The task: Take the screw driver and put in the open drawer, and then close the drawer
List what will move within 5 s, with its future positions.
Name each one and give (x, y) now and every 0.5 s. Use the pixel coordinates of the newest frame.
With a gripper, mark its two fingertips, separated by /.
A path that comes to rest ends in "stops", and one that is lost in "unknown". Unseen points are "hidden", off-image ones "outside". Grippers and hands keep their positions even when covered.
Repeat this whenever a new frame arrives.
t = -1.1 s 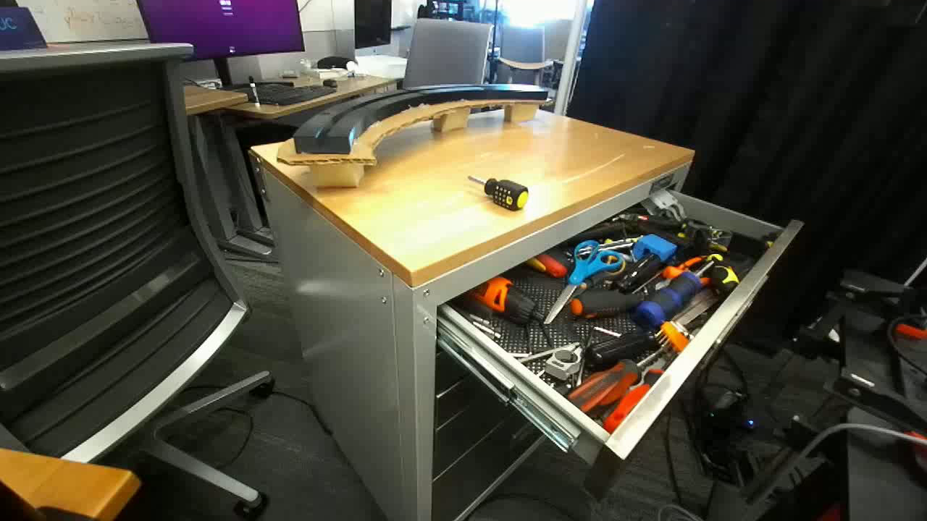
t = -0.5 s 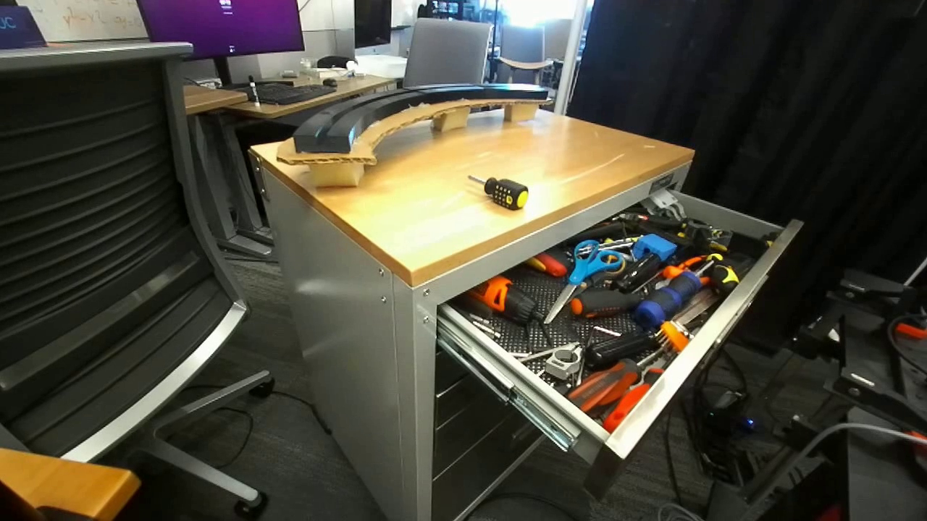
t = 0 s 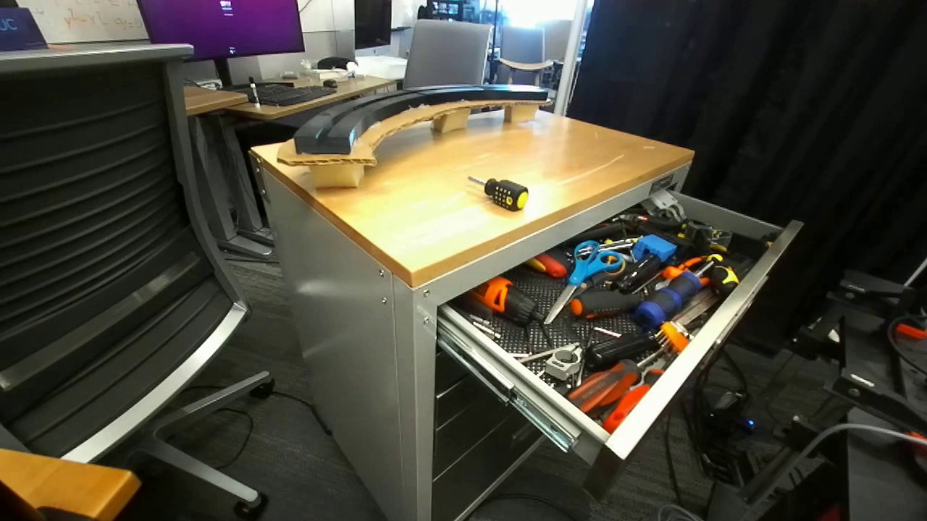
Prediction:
stubby black and yellow screwdriver: (503, 192) (503, 192) (503, 192) (503, 192) (503, 192) (503, 190) (546, 199) (574, 224) (580, 256) (586, 289) (587, 291)
gripper: (868, 4)/(853, 6) (711, 28)/(696, 46) (570, 119)/(548, 144) (528, 153)/(504, 179) (526, 172)/(502, 197) (521, 190)/(508, 204) (557, 198)/(553, 210) (599, 208)/(607, 221) (604, 202)/(622, 228) (684, 222)/(693, 258) (770, 261)/(763, 289)

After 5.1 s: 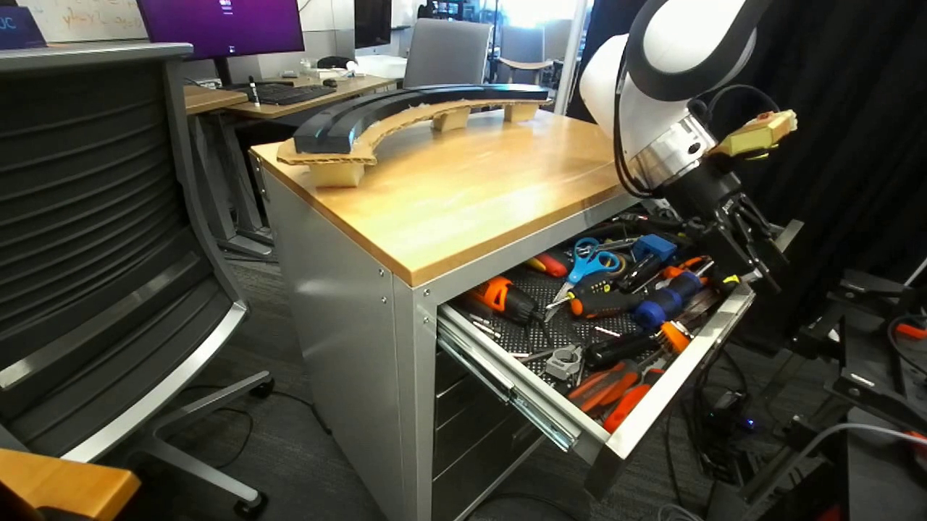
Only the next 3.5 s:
metal tool drawer with black front: (614, 313) (614, 313) (587, 302) (558, 290) (531, 278) (519, 271) (510, 266) (510, 266)
gripper: (779, 268)/(772, 294) (796, 307)/(791, 316) (758, 308)/(757, 309) (694, 273)/(694, 275) (644, 252)/(644, 254) (617, 251)/(617, 253) (602, 247)/(602, 250) (620, 179)/(615, 205)

